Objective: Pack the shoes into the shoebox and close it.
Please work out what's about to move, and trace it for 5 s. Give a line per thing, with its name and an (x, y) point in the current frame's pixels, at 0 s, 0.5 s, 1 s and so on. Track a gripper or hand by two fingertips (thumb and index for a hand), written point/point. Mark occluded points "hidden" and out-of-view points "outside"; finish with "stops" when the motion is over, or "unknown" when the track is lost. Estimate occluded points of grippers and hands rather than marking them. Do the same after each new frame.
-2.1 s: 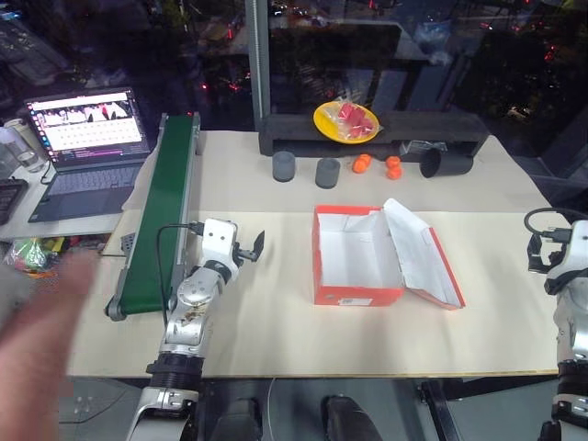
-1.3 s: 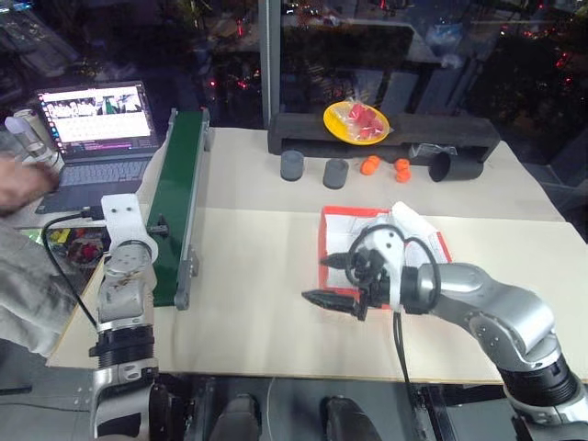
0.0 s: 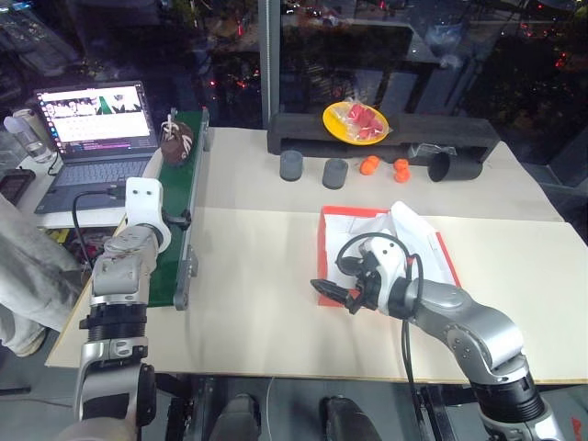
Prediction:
brown shoe with pink markings: (176, 143) (171, 165) (167, 189) (198, 188) (277, 154) (306, 160) (314, 158) (366, 192) (377, 240) (386, 268) (388, 269)
left gripper: (173, 211)/(134, 208) (171, 212)/(131, 209) (170, 215)/(138, 211) (203, 208)/(178, 200) (283, 186)/(255, 172) (312, 195)/(287, 178) (323, 209)/(288, 189) (314, 219)/(283, 196) (303, 212)/(271, 189) (270, 188)/(233, 171) (238, 196)/(201, 184)
right gripper: (310, 281)/(336, 262) (313, 281)/(337, 263) (313, 281)/(337, 264) (312, 248)/(336, 237) (312, 168)/(334, 169) (303, 153)/(323, 158) (319, 160)/(334, 162) (366, 177)/(383, 175) (377, 195)/(400, 192) (377, 190)/(404, 186) (349, 228)/(374, 215)

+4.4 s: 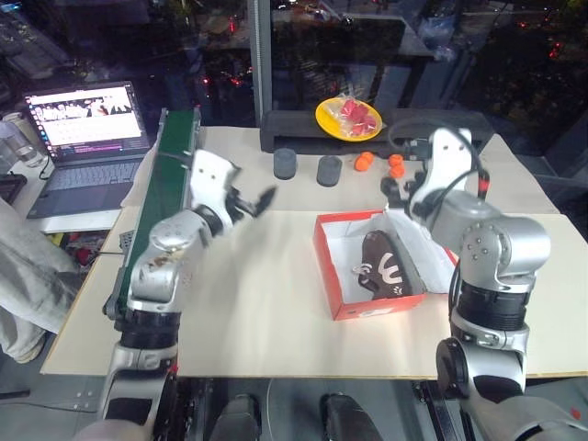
brown shoe with pink markings: hidden hidden hidden (181, 143) (175, 171) (170, 193) (172, 199) (220, 119) (321, 147) (335, 189) (354, 237)
left gripper: (277, 186)/(240, 169) (244, 194)/(207, 181) (212, 202)/(175, 193) (185, 205)/(147, 200) (172, 189)/(130, 185) (176, 204)/(144, 198) (177, 216)/(156, 210) (222, 141)/(204, 140) (308, 172)/(296, 168) (303, 193)/(290, 187) (298, 217)/(283, 206)
right gripper: (383, 182)/(411, 180) (355, 220)/(380, 209) (326, 259)/(349, 238) (303, 291)/(324, 262) (304, 290)/(326, 262) (303, 289)/(325, 261) (303, 283)/(328, 255) (313, 191)/(342, 193) (311, 164)/(329, 165) (335, 194)/(349, 192) (359, 231)/(371, 224)

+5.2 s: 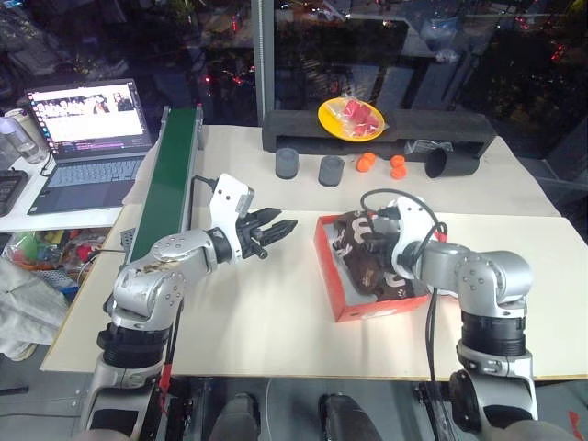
brown shoe with pink markings: (389, 270) (389, 271) (390, 272) (388, 272) (389, 271) (392, 270) (377, 263) (357, 256) (346, 252) stops
brown shoe with pink markings: (357, 252) (356, 260) (355, 267) (352, 271) (357, 273) (364, 277) (353, 274) (335, 267) (323, 263) stops
red shoebox with hinged lid: (388, 264) (389, 264) (390, 264) (389, 264) (388, 264) (388, 266) (373, 261) (355, 255) (344, 251) stops
white VR controller: hidden hidden hidden hidden (39, 343) (69, 289) (37, 276) hidden hidden hidden hidden
left gripper: (298, 221)/(282, 210) (307, 235)/(293, 221) (316, 249)/(304, 232) (325, 258)/(315, 239) (330, 258)/(320, 238) (329, 254)/(319, 235) (327, 251)/(316, 233) (324, 249)/(312, 231) stops
right gripper: (364, 243)/(375, 233) (400, 254)/(408, 247) (435, 266)/(442, 260) (443, 289)/(450, 285) (435, 299)/(443, 300) (455, 270)/(460, 278) (434, 257)/(438, 269) (399, 258)/(405, 275) (390, 258)/(399, 271) (373, 255)/(385, 247) (354, 275)/(375, 258)
human hand on the left: outside outside outside outside (108, 368)/(10, 366) (177, 265)/(15, 276) (132, 232)/(5, 248) outside outside outside outside

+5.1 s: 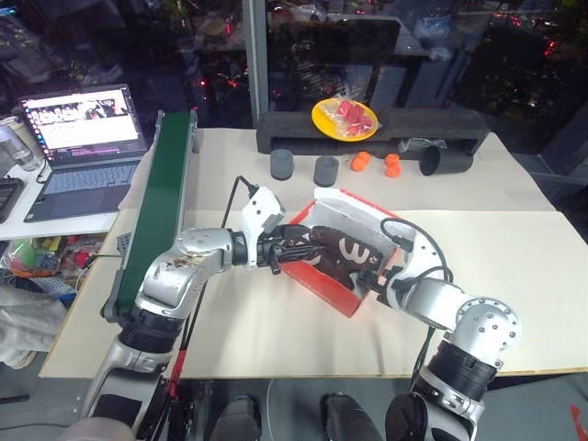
brown shoe with pink markings: (346, 252) (352, 241) (362, 231) (373, 220) (384, 210) (399, 230) (402, 252) stops
brown shoe with pink markings: (323, 263) (331, 247) (341, 232) (351, 219) (361, 205) (372, 226) (370, 250) (365, 248) stops
red shoebox with hinged lid: (344, 251) (351, 238) (362, 225) (377, 214) (391, 202) (404, 222) (409, 246) stops
left gripper: (324, 249)/(311, 230) (323, 248)/(311, 230) (322, 249)/(311, 231) (321, 252)/(310, 234) (320, 254)/(310, 237) (324, 257)/(315, 239) (328, 262)/(320, 242) (334, 264)/(326, 244) (338, 260)/(330, 241) (345, 256)/(336, 237) (347, 255)/(338, 237)
right gripper: (357, 277)/(376, 262) (366, 275)/(382, 250) (372, 266)/(386, 241) (376, 252)/(388, 234) (380, 238)/(391, 227) (388, 261)/(399, 248) (390, 284)/(402, 269) (386, 270)/(403, 253) (424, 270)/(436, 270) (451, 281)/(456, 302) (474, 275)/(464, 300)

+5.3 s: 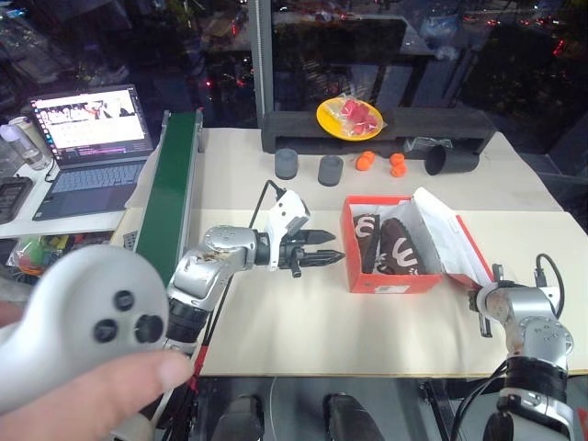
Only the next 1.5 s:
brown shoe with pink markings: (400, 251) (396, 246) (394, 239) hidden
red shoebox with hinged lid: (409, 244) (403, 235) (399, 215) (379, 238)
white VR controller: (81, 328) (108, 305) hidden hidden
right gripper: (496, 266)/(471, 290) (509, 240)/(479, 258) (495, 187)/(479, 196) (390, 248)/(406, 243)
human hand on the left: (189, 367)/(22, 312) (229, 331)/(83, 279) outside outside

